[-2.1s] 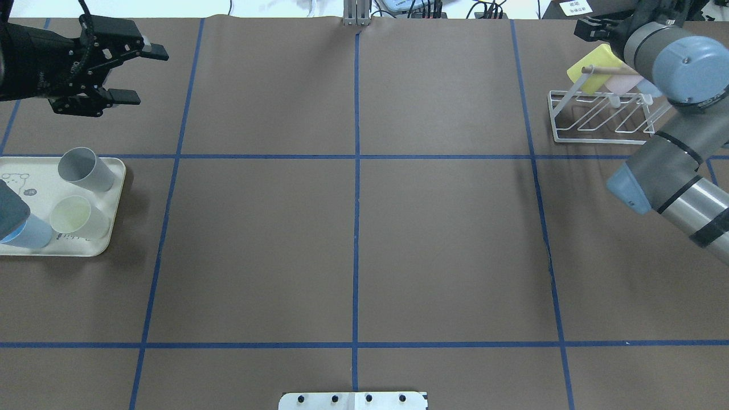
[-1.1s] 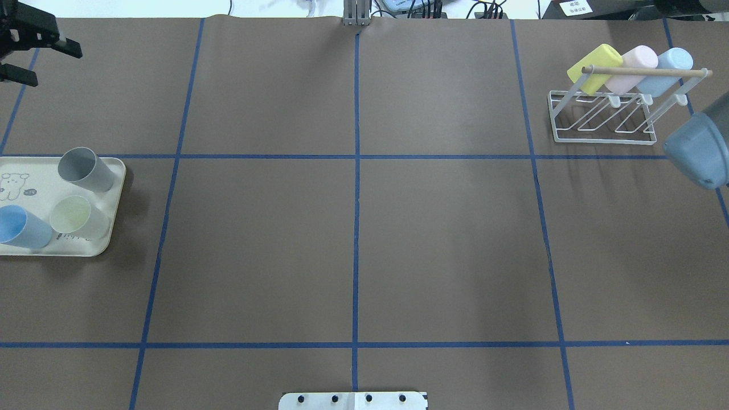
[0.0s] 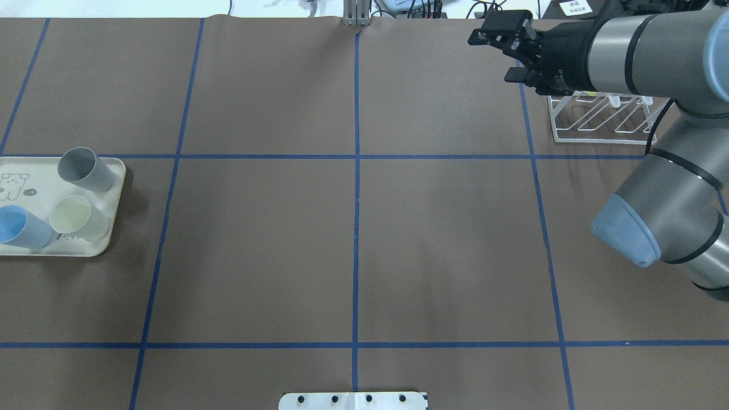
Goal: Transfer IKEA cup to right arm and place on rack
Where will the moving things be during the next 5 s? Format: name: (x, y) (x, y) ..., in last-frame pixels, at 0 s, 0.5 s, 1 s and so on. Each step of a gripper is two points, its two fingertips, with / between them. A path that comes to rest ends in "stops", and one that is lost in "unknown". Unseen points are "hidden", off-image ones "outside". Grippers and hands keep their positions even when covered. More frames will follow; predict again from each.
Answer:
light blue cup: (24, 228) (24, 228) (24, 228) (24, 228) (23, 227) (23, 227) (17, 217) (2, 195) hidden (43, 42) (146, 43)
robot's left gripper: outside outside outside outside/(7, 221) outside/(8, 221) outside/(2, 221) outside outside outside outside (127, 58)/(127, 58)
robot's right gripper: (472, 41)/(505, 75) (464, 51)/(495, 85) (464, 53)/(495, 86) (464, 53)/(495, 87) (463, 55)/(495, 88) (462, 56)/(494, 89) (462, 57)/(494, 90) (462, 58)/(493, 90) (459, 56)/(490, 89) (453, 60)/(483, 93) (444, 67)/(472, 102)

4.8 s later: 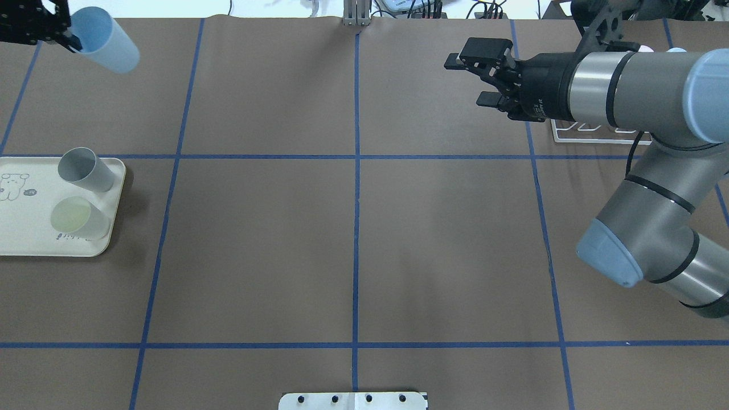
light blue cup: (105, 40) (191, 46) (236, 53) (275, 59) (314, 66) (340, 74) (352, 80) (362, 85) (371, 90) (380, 95) (384, 100)
robot's left gripper: (70, 46)/(71, 46) (172, 63)/(173, 62) (247, 69)/(248, 68) (290, 84)/(290, 83) (316, 98)/(315, 96) (340, 107)/(339, 105) (351, 112)/(351, 110) (361, 122)/(360, 121) (371, 124)/(370, 123) (378, 123)/(378, 121) (383, 128)/(382, 127)
robot's right gripper: (448, 64)/(477, 97) (440, 69)/(468, 104) (434, 63)/(455, 104) (428, 56)/(440, 104) (416, 62)/(423, 113) (404, 59)/(409, 112) (400, 62)/(406, 115) (396, 65)/(402, 118) (393, 66)/(399, 118) stops

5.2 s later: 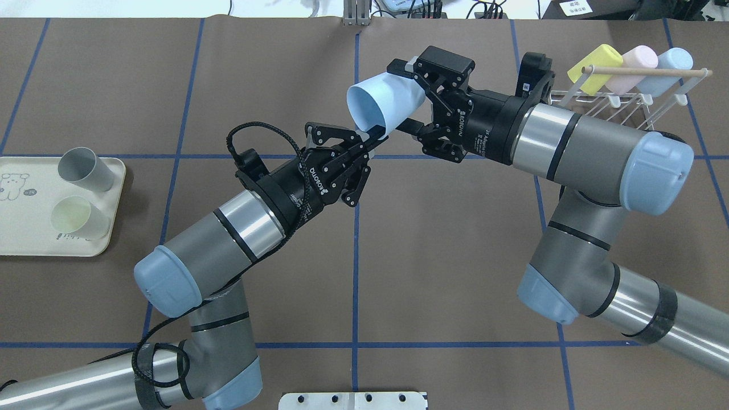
light blue cup: (386, 101) (389, 102) (390, 104) (396, 96) (434, 80) (490, 62) (546, 47) (607, 51) (667, 55) (711, 62) (709, 71)
robot's left gripper: (384, 130)/(384, 129) (389, 130)/(388, 129) (394, 139)/(388, 120) (394, 156)/(376, 103) (392, 156)/(377, 102) (383, 152)/(385, 107) (362, 150)/(384, 114) (327, 131)/(356, 95) (299, 130)/(333, 98) (289, 136)/(323, 106) (285, 139)/(319, 109)
robot's right gripper: (390, 67)/(397, 119) (391, 69)/(397, 120) (387, 74)/(392, 112) (393, 66)/(397, 105) (423, 37)/(427, 74) (474, 33)/(484, 61) (539, 25)/(555, 45) (608, 27)/(635, 36) (680, 33)/(716, 33) (698, 53)/outside (695, 63)/outside

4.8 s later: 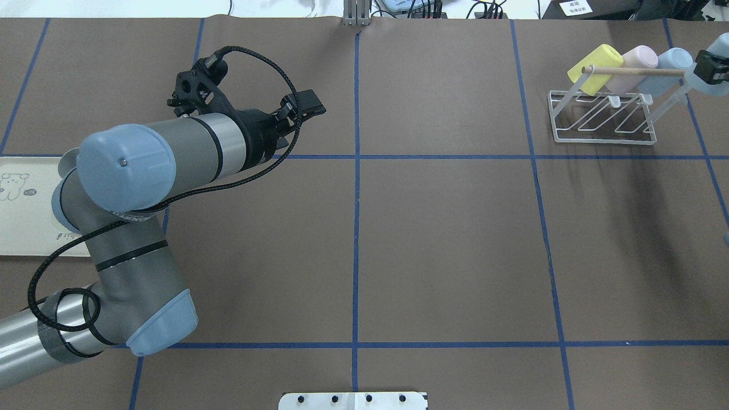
light blue cup: (712, 66) (706, 76) (704, 80) (702, 83) (693, 92) (678, 105) (670, 113) stops
robot's left gripper: (286, 139)/(320, 108) (285, 139)/(319, 109) (285, 139)/(319, 109) (286, 140)/(321, 109) (287, 141)/(321, 110) (287, 141)/(321, 111) (283, 141)/(318, 110) (230, 123)/(269, 93) (127, 123)/(175, 107) (67, 143)/(117, 139) (39, 145)/(86, 146)
robot's right gripper: (699, 58)/outside (689, 68)/(726, 68) (682, 72)/(718, 71) (681, 77)/(717, 76) (681, 80)/(718, 79) (677, 82)/(726, 81) (667, 73)/(715, 71) (656, 68)/(702, 65) (610, 60)/(647, 69) (514, 64)/(544, 88) (453, 88)/(484, 113)

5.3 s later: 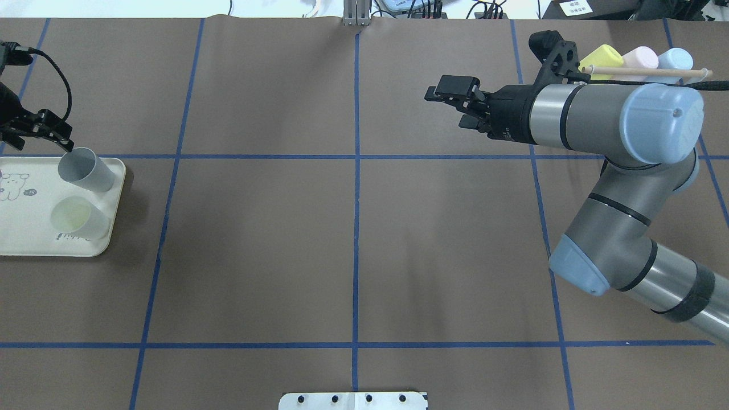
grey cup: (87, 170) (87, 170) (86, 169) (85, 169) (82, 167) (67, 150) (55, 102) (110, 64) (163, 54) (208, 44) (252, 43)
robot's left gripper: (26, 147)/(71, 149) (28, 151)/(72, 151) (35, 156)/(77, 155) (40, 161)/(79, 161) (63, 167)/(65, 167) (41, 154)/(42, 154) (29, 100)/(30, 100) (83, 69)/(84, 68) (164, 70)/(164, 69) (221, 64)/(221, 63) (264, 77)/(264, 75)
robot's right gripper: (429, 95)/(460, 120) (421, 97)/(453, 122) (422, 99)/(453, 124) (424, 100)/(455, 125) (424, 99)/(455, 124) (423, 98)/(454, 123) (421, 96)/(452, 122) (418, 92)/(448, 121) (414, 82)/(439, 118) (413, 69)/(429, 114) (411, 63)/(422, 114)

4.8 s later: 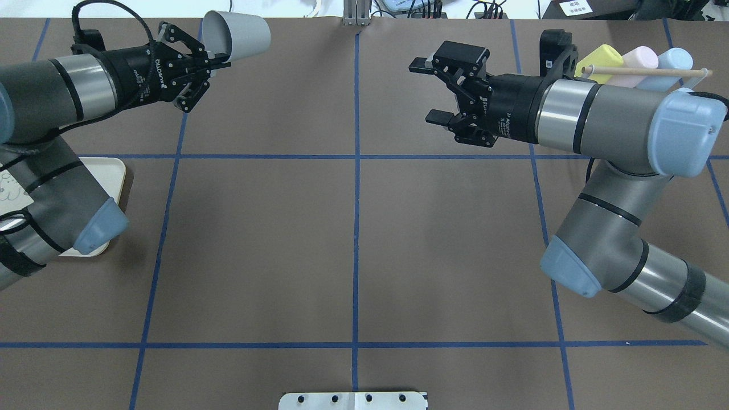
grey cup: (236, 35) (269, 51) (317, 73) (346, 83) (364, 94) (371, 99) (377, 103) (382, 107) (386, 109) stops
robot's left gripper: (239, 62)/(239, 61) (287, 90)/(286, 89) (324, 107)/(323, 106) (349, 114)/(349, 113) (363, 123)/(363, 122) (373, 133)/(372, 131) (379, 136)/(379, 135) (382, 134)/(381, 133) (385, 138)/(384, 137) stops
robot's right gripper: (412, 65)/(425, 113) (408, 64)/(418, 115) (401, 65)/(412, 116) (390, 69)/(402, 119) stops

